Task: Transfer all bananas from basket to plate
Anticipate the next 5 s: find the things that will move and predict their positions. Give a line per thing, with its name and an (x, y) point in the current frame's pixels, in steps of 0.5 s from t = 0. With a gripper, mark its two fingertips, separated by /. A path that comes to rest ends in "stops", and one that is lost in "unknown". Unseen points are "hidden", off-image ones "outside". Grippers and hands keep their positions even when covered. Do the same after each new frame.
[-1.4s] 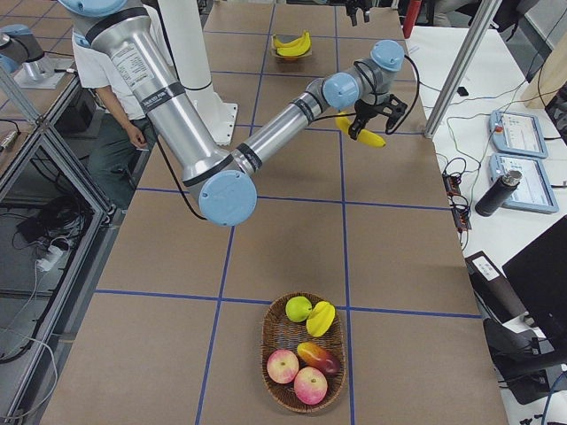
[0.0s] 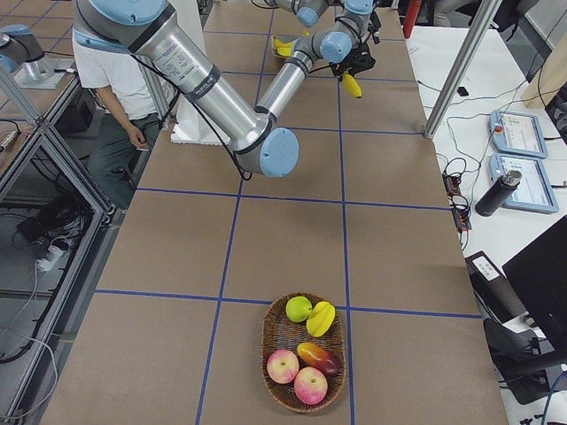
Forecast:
yellow banana: (348, 81) (353, 78) (357, 75) (362, 71) (367, 65) (368, 61) (366, 59) (364, 56) (366, 54) (367, 51) (365, 48)
robot's left gripper: (359, 54)/(375, 46) (360, 54)/(377, 46) (361, 54)/(377, 45) (363, 51)/(379, 41) (363, 50)/(379, 41) (363, 49)/(380, 38) (364, 48)/(381, 37) (366, 48)/(380, 39) (369, 48)/(378, 42) (369, 47)/(377, 42) (361, 37)/(367, 33)
robot's right gripper: (350, 77)/(340, 80) (352, 71)/(341, 75) (356, 67)/(344, 70) (366, 69)/(355, 72) (372, 61)/(360, 64) (371, 57)/(359, 59) (367, 50)/(355, 52) (367, 49)/(355, 51) (367, 49)/(355, 51) (370, 47)/(351, 52) (369, 58)/(345, 67)

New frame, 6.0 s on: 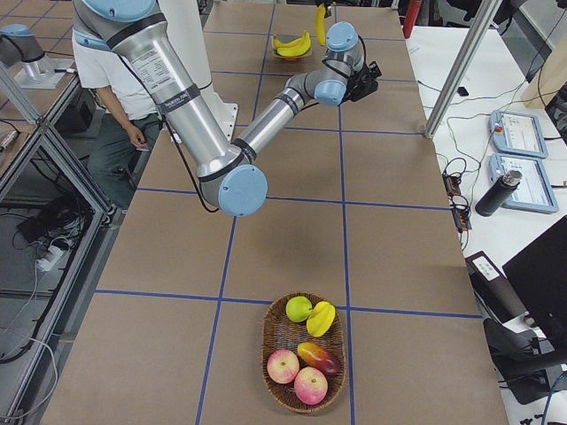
yellow banana: (321, 25) (309, 22) (304, 23) (303, 25) (302, 27) (300, 29) (299, 31) (296, 35) (292, 39) (288, 43) (288, 43)
robot's left gripper: (319, 18)/(322, 17) (311, 18)/(313, 16) (308, 19)/(310, 17) (308, 21)/(310, 20) (308, 24)/(311, 23) (308, 30)/(310, 29) (303, 30)/(305, 29) (299, 29)/(303, 27) (299, 28)/(303, 25) (314, 18)/(317, 13) (335, 1)/(336, 3)
robot's right gripper: (372, 85)/(349, 98) (370, 86)/(347, 99) (369, 86)/(347, 99) (368, 86)/(346, 98) (363, 98)/(343, 113) (364, 109)/(347, 128) (364, 109)/(347, 128) (364, 108)/(347, 127) (364, 108)/(347, 127) (366, 125)/(352, 146) (364, 168)/(361, 192)

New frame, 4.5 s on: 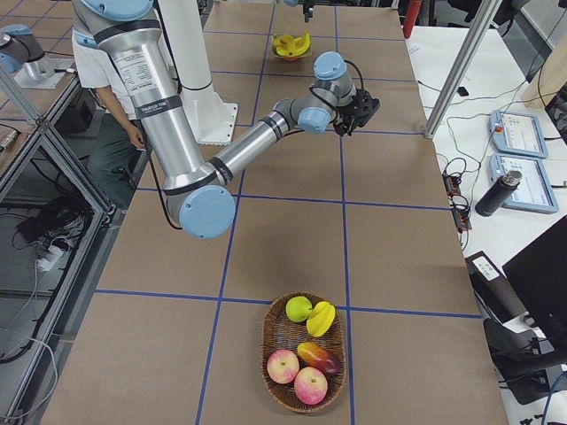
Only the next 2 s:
robot's left gripper: (314, 18)/(318, 13) (336, 1)/(336, 3) outside/(334, 1) outside outside
robot's right gripper: (366, 125)/(352, 146) (364, 168)/(361, 192) (356, 204)/(361, 229) (346, 220)/(354, 246) (343, 229)/(351, 256)

